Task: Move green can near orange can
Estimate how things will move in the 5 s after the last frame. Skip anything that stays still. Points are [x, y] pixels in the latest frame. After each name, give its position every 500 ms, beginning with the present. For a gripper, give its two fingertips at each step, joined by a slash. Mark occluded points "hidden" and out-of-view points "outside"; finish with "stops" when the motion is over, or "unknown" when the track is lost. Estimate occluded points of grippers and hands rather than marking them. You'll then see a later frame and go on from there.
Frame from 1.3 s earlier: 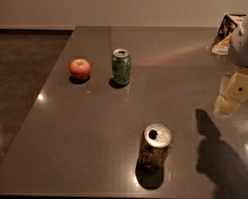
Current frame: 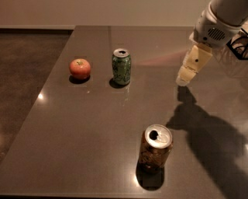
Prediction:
green soda can: [122, 67] [122, 67] [122, 67] [122, 67] [122, 67] [122, 67] [121, 66] [128, 64] [137, 67] [147, 76] [151, 87]
robot gripper with yellow fingers: [181, 84]/[190, 38] [165, 77]/[180, 36] [152, 73]/[169, 36] [138, 75]/[156, 39] [127, 76]/[143, 41] [116, 76]/[130, 45] [113, 70]/[117, 56] [121, 69]/[124, 54] [130, 72]/[133, 55] [142, 82]/[143, 62] [147, 93]/[146, 71]

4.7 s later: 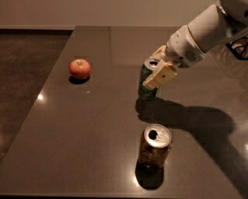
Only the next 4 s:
green soda can: [150, 80] [151, 90] [152, 101] [154, 108] [157, 114] [158, 117] [158, 118] [160, 116] [162, 115]
robot gripper with yellow fingers: [145, 85]/[146, 64] [148, 97]/[145, 74] [149, 110]/[143, 86] [154, 118]/[144, 94] [159, 126]/[145, 102] [165, 129]/[146, 105] [165, 129]/[145, 106] [170, 130]/[143, 97] [182, 138]/[138, 80]

